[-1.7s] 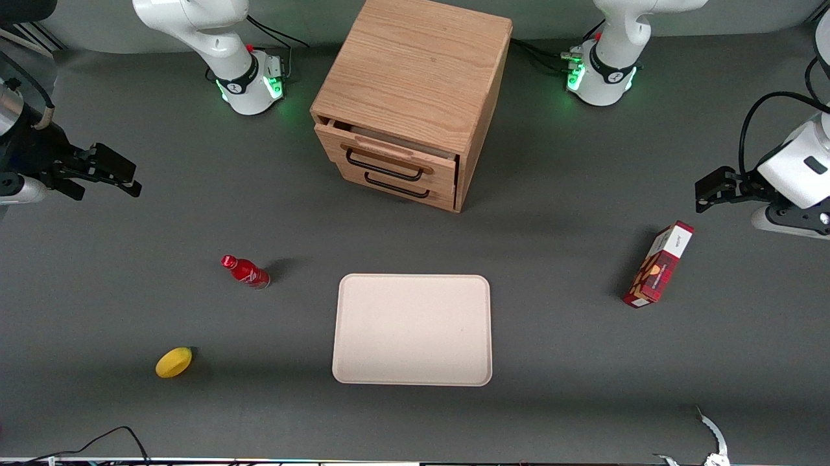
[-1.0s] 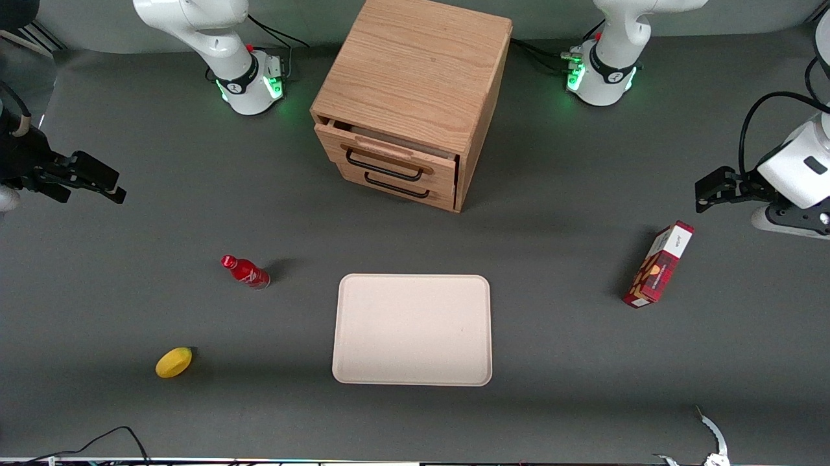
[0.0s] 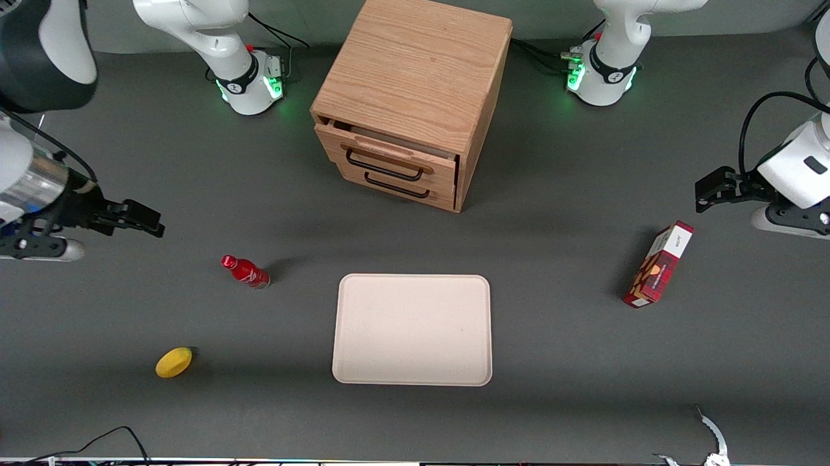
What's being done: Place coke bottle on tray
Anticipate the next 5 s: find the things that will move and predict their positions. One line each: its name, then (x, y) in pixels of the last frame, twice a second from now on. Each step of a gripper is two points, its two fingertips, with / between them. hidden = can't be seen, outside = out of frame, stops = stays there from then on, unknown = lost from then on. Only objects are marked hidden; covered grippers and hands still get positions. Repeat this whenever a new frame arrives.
red coke bottle: (246, 272) (246, 272) (246, 272) (246, 272) (246, 272) (246, 272) (246, 272) (246, 272) (231, 266) (195, 249) (176, 238)
gripper: (114, 230)/(160, 232) (156, 246)/(199, 246) (179, 258)/(219, 258) (205, 261)/(241, 260) (210, 260)/(245, 258) (214, 261)/(249, 259) (222, 263)/(243, 261) (227, 263)/(239, 262) (216, 259)/(229, 258) (162, 236)/(178, 235) (124, 213)/(141, 212)

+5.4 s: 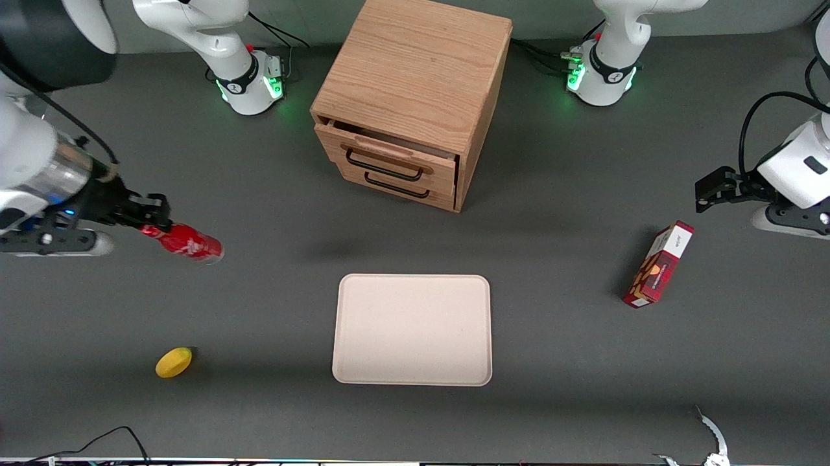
red coke bottle: (185, 242) (269, 273) (320, 313) (335, 340) (342, 348) (346, 351) stops
gripper: (154, 228)/(171, 228) (249, 258)/(265, 257) (305, 305)/(320, 304) (317, 332)/(331, 331) (325, 337)/(338, 338) (328, 341)/(341, 342) (320, 340)/(350, 342) (315, 341)/(352, 343) (288, 322)/(332, 325) (212, 286)/(258, 293) (118, 236)/(169, 240)

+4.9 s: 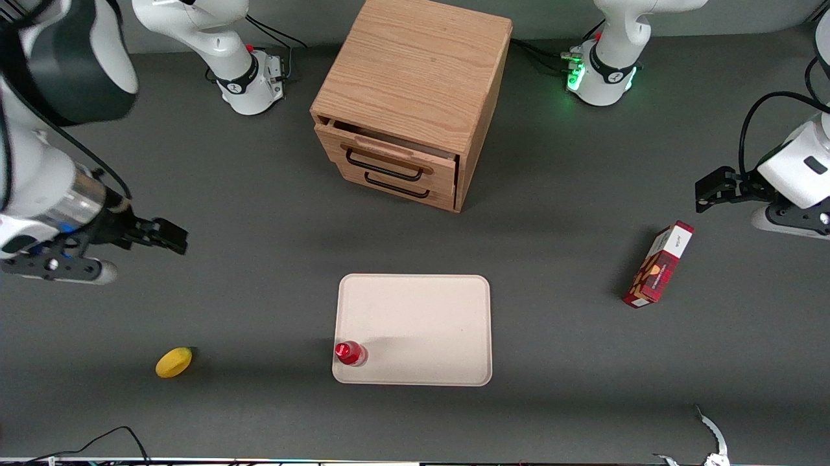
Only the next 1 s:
gripper: (134, 246)/(184, 251) (78, 211)/(130, 213) (46, 188)/(103, 191)

